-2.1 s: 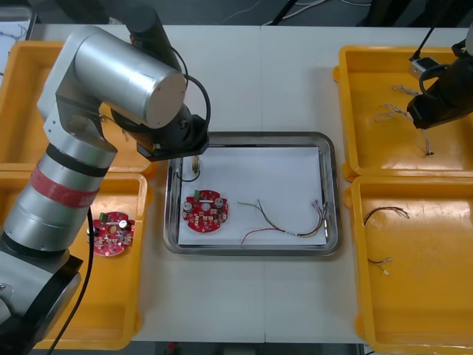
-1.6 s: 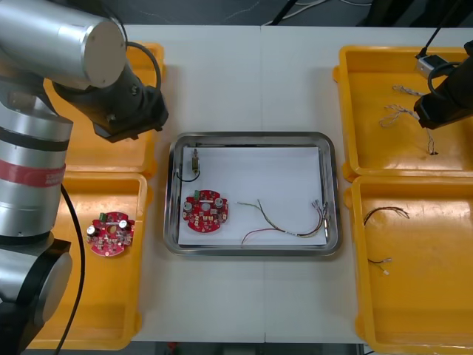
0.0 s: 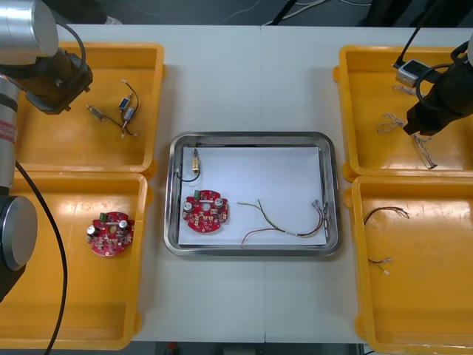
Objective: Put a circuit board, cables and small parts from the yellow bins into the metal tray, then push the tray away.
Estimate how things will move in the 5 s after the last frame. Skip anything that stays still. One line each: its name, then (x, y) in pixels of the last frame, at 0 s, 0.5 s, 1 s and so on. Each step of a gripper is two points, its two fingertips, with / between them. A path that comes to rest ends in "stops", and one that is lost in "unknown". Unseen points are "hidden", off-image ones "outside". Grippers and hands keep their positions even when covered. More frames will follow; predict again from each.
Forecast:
gray twisted cable: (409, 135) (409, 135) (409, 135) (409, 135) (409, 135) (407, 135) (415, 128) (424, 122) (416, 124) (378, 140) (333, 157)
robot's left gripper: (85, 90)/(69, 106) (92, 93)/(76, 108) (101, 96)/(85, 111) (103, 93)/(88, 109) (103, 98)/(87, 113) (103, 109)/(87, 123) (106, 111)/(91, 126) (101, 121)/(97, 125) (101, 121)/(97, 125) (98, 124)/(94, 128) (97, 122)/(91, 124)
robot's right gripper: (406, 131)/(422, 118) (411, 136)/(427, 124) (409, 142)/(424, 130) (406, 140)/(422, 128) (400, 139)/(412, 131) (402, 134)/(403, 134) (404, 123)/(404, 123) (431, 112)/(432, 112) (421, 122)/(422, 122) (388, 141)/(388, 140) (337, 158)/(337, 157)

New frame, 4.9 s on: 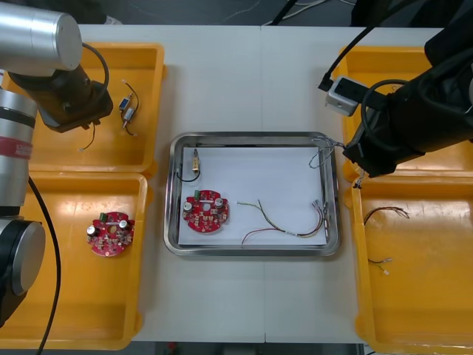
gray twisted cable: (339, 154) (310, 169) (287, 172) (289, 173) (296, 170) stops
small yellow solenoid with wire: (92, 120) (98, 122) (106, 128) (96, 145) (95, 146) (95, 147) (95, 148) (119, 154) (158, 159) (196, 165) (209, 170)
robot's left gripper: (96, 123)/(89, 125) (104, 123)/(98, 125) (113, 129)/(106, 131) (103, 145)/(96, 146) (103, 146)/(96, 147) (102, 148)/(96, 150) (102, 149)/(96, 150) (111, 153)/(105, 154) (167, 156)/(160, 158) (202, 171)/(195, 172) (216, 172)/(210, 172)
robot's right gripper: (345, 155)/(345, 155) (315, 166)/(315, 166) (288, 166)/(288, 165) (287, 166)/(287, 166) (296, 162)/(296, 161) (291, 175)/(298, 155) (306, 172)/(314, 152) (333, 137)/(345, 119) (384, 107)/(402, 91) (428, 118)/(453, 113) (461, 130)/outside

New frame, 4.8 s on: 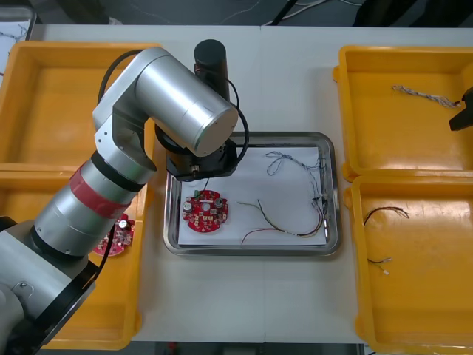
robot's left gripper: (212, 173)/(206, 174) (219, 170)/(213, 171) (218, 176)/(212, 177) (219, 171)/(213, 172) (218, 172)/(212, 172) (221, 172)/(206, 173) (217, 155)/(200, 158) (170, 122)/(152, 122) (112, 130)/(92, 132) (82, 136)/(61, 137) (79, 137)/(58, 137)
robot's right gripper: (452, 128)/outside (469, 139)/outside (469, 159)/outside (465, 171)/outside (465, 170)/outside (465, 170)/outside (466, 170)/outside (466, 170)/outside (461, 168)/outside (404, 180)/(429, 172) (361, 210)/(383, 195)

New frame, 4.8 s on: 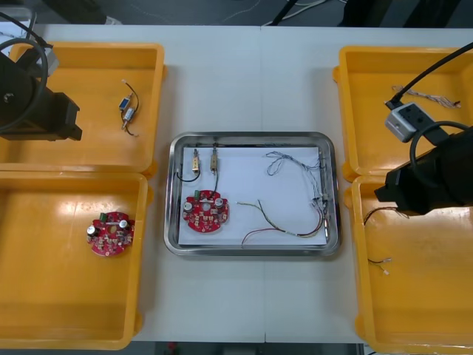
gray twisted cable: (298, 169) (298, 169) (298, 169) (298, 169) (298, 169) (298, 169) (298, 169) (298, 169) (297, 166) (293, 154) (296, 139)
small yellow solenoid with wire: (214, 163) (214, 163) (214, 163) (214, 163) (214, 163) (214, 163) (214, 163) (215, 163) (215, 160) (211, 147) (215, 133)
metal tray: (252, 194) (252, 194) (252, 194) (252, 194) (252, 194) (252, 194) (252, 194) (252, 193) (251, 189) (247, 175) (251, 159)
red circuit board: (205, 212) (205, 212) (205, 212) (205, 212) (205, 212) (205, 212) (205, 212) (206, 211) (205, 207) (201, 192) (205, 176)
small yellow solenoid with wire: (194, 164) (194, 164) (194, 164) (194, 164) (194, 164) (194, 164) (194, 164) (195, 164) (195, 160) (191, 148) (195, 133)
multicolored cable: (287, 224) (287, 224) (287, 224) (287, 224) (287, 224) (287, 224) (287, 224) (288, 223) (287, 220) (281, 206) (284, 190)
robot's right gripper: (376, 197)/(399, 185) (342, 232)/(361, 213) (306, 243)/(319, 219) (282, 239)/(286, 213) (272, 249)/(274, 223) (257, 260)/(258, 234) (255, 262)/(256, 237) (256, 260)/(257, 243) (256, 253)/(256, 245) (249, 235)/(250, 228) (255, 217)/(255, 210)

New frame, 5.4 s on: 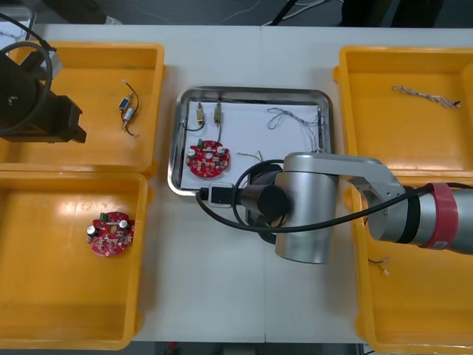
gray twisted cable: (297, 125) (299, 109) (300, 94) (298, 83) (296, 72) (294, 65) (295, 63) (295, 62) (296, 67) (297, 71) (296, 72)
small yellow solenoid with wire: (218, 118) (222, 100) (224, 87) (222, 78) (219, 69) (218, 63) (219, 60) (220, 59) (220, 63) stops
metal tray: (252, 143) (254, 124) (255, 109) (254, 98) (252, 88) (251, 80) (252, 78) (252, 78) (252, 82) stops
red circuit board: (208, 159) (211, 139) (214, 124) (212, 114) (211, 104) (211, 97) (211, 95) (212, 95) (212, 98) stops
small yellow solenoid with wire: (199, 118) (203, 99) (205, 86) (203, 77) (201, 68) (200, 62) (201, 59) (201, 58) (202, 62) stops
multicolored cable: (285, 174) (286, 154) (287, 138) (285, 128) (283, 117) (282, 110) (282, 108) (282, 107) (282, 112) stops
robot's right gripper: (254, 199)/(254, 193) (254, 178)/(255, 173) (257, 161)/(257, 156) (254, 151)/(254, 145) (254, 136)/(255, 130) (255, 124)/(255, 119) (256, 125)/(256, 120) (255, 128)/(256, 119) (255, 148)/(256, 126) (247, 157)/(246, 134) (254, 172)/(255, 147)

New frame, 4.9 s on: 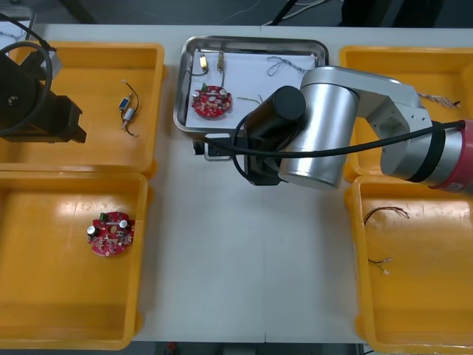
robot's right gripper: (250, 169)/(250, 144) (273, 179)/(279, 154) (312, 171)/(327, 150) (371, 168)/(394, 154) (431, 156)/(461, 151) outside outside (469, 162)/outside (469, 179)/outside (458, 187)/outside (455, 189)/outside

